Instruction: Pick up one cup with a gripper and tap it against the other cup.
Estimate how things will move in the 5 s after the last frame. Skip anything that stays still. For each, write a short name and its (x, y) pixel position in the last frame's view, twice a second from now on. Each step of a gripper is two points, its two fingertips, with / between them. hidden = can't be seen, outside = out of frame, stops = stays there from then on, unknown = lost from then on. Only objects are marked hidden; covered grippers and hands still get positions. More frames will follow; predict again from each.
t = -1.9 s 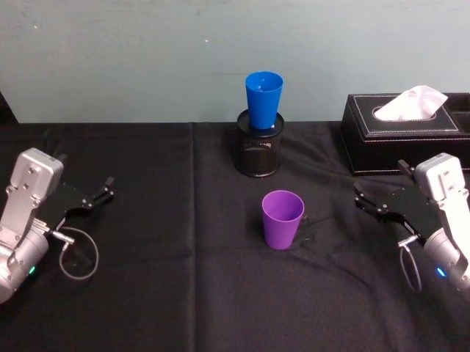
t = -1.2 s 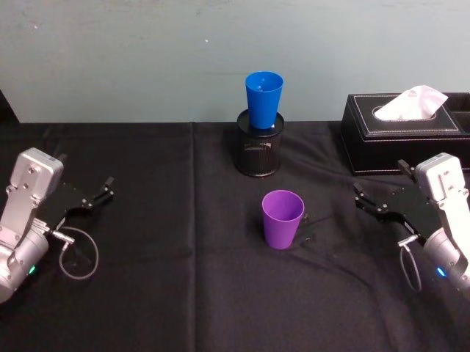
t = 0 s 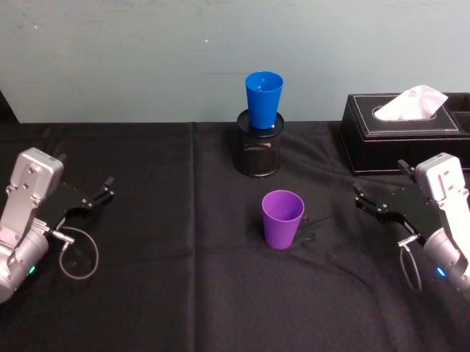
purple cup: (282, 219) (282, 219) (282, 219) (282, 219) (282, 219) (282, 219) (282, 219) (282, 219) (281, 219) (280, 219) (278, 199)
robot's right gripper: (358, 187)/(400, 164) (358, 187)/(400, 164) (358, 187)/(400, 164) (358, 182)/(401, 160) (345, 192)/(385, 169) (297, 246)/(327, 217) (275, 232)/(304, 203) (262, 226)/(290, 198) (262, 225)/(289, 198) (264, 222)/(286, 201) (263, 200)/(284, 180)

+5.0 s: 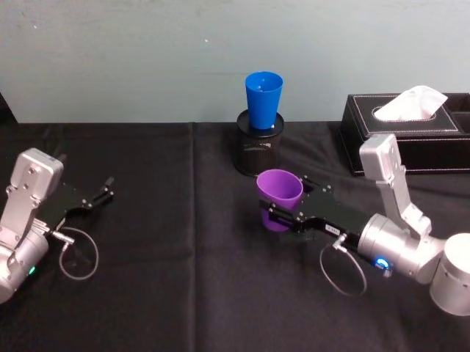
purple cup: (278, 199) (282, 167) (283, 160) (283, 160) (283, 160) (283, 160) (283, 160) (284, 159) (282, 146) (274, 124) (275, 112)
robot's right gripper: (263, 200)/(284, 180) (265, 167)/(288, 146) (266, 160)/(288, 139) (266, 160)/(288, 139) (266, 160)/(288, 139) (266, 160)/(288, 139) (266, 160)/(288, 139) (266, 160)/(288, 139) (266, 143)/(290, 125) (257, 122)/(281, 107) (260, 109)/(284, 95)

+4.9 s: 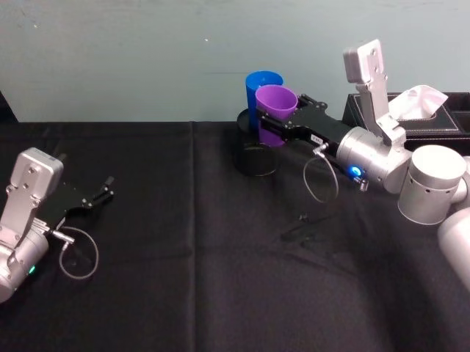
purple cup: (275, 114) (275, 102) stops
robot's right gripper: (259, 112)/(283, 98) (260, 99)/(284, 86) stops

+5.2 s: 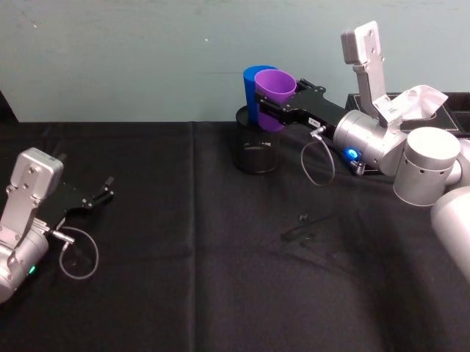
purple cup: (274, 99) (273, 99) (276, 122) (295, 177) (295, 214) (291, 218) (289, 219) (289, 221) stops
robot's right gripper: (258, 95)/(283, 82) (257, 96)/(282, 82) (259, 118)/(283, 103) (281, 179)/(304, 162) (278, 215)/(302, 197) (274, 219)/(298, 200) (272, 219)/(296, 202) (270, 222)/(299, 201) (269, 216)/(302, 191) (301, 159)/(343, 139) (345, 174)/(390, 165)

